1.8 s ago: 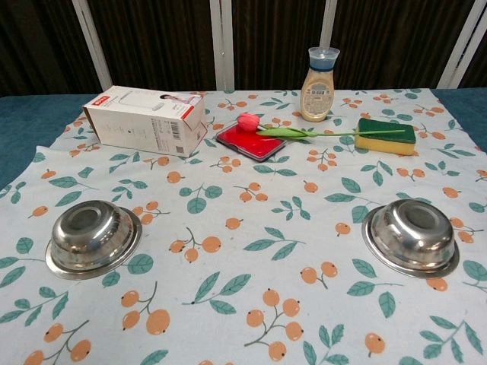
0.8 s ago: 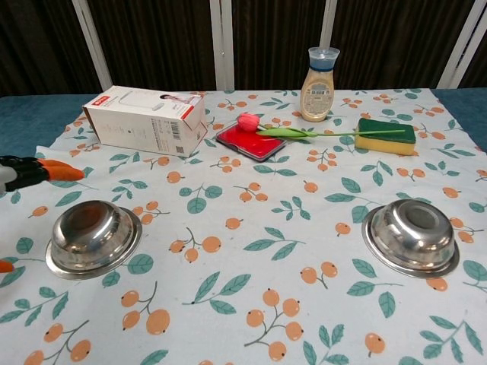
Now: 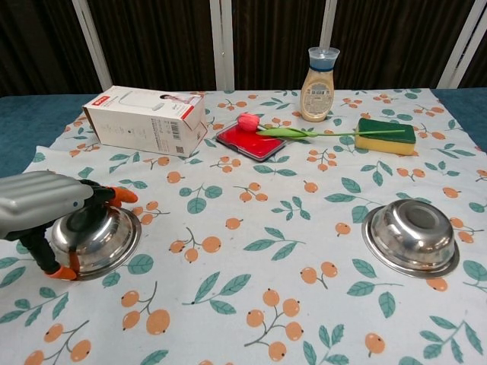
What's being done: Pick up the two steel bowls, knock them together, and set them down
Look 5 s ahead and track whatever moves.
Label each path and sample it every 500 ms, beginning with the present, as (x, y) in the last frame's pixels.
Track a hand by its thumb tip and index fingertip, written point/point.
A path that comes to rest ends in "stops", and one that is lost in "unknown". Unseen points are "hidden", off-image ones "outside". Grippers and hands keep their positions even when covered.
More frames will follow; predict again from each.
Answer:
steel bowl: (93, 240) (101, 227) (72, 158) (54, 119) (54, 127) (56, 132) (61, 136) (67, 136) (81, 127) (118, 88) (182, 79)
steel bowl: (411, 238) (411, 238) (411, 238) (411, 238) (411, 238) (412, 239) (415, 242) (413, 235) (408, 194) (412, 104) (377, 87)
left robot hand: (76, 277)/(137, 199) (84, 263)/(136, 195) (59, 199)/(108, 116) (44, 164)/(89, 73) (46, 171)/(89, 82) (47, 174)/(91, 88) (51, 178)/(96, 93) (57, 179)/(101, 95) (72, 169)/(113, 82) (117, 138)/(142, 29) (181, 132)/(202, 18)
right robot hand: outside outside outside (439, 268)/(369, 186) (425, 267)/(361, 194) (430, 273)/(366, 205) (433, 274)/(371, 210) (431, 268)/(371, 203) (421, 228)/(371, 158) (415, 112)/(379, 86) (378, 69)/(344, 90)

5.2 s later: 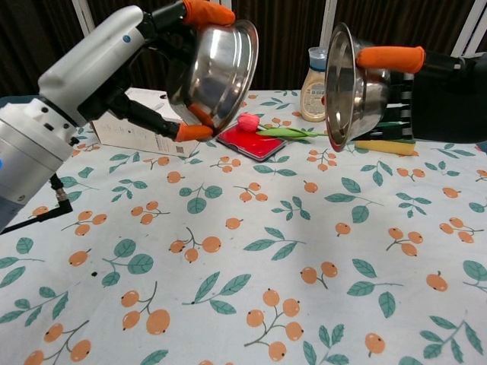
steel bowl: (215, 78) (259, 90) (267, 83) (258, 77) (270, 81) (284, 82) (249, 88) (189, 183) (157, 222) (157, 233) (157, 234)
steel bowl: (356, 88) (328, 87) (330, 83) (341, 84) (331, 80) (334, 81) (376, 98) (395, 176) (393, 228) (383, 243) (375, 248)
left robot hand: (212, 132)/(234, 18) (255, 142)/(281, 31) (265, 138)/(289, 25) (254, 128)/(279, 17) (266, 130)/(292, 23) (282, 131)/(310, 23) (234, 137)/(279, 28) (165, 223)/(225, 147) (133, 256)/(194, 195) (149, 261)/(202, 182) (167, 234)/(205, 146)
right robot hand: (358, 58)/(323, 100) (323, 53)/(301, 99) (331, 49)/(305, 96) (344, 51)/(316, 93) (334, 45)/(306, 91) (337, 49)/(311, 92) (374, 87)/(355, 98) (404, 197)/(365, 150) (411, 261)/(359, 193) (404, 274)/(345, 192) (389, 239)/(346, 149)

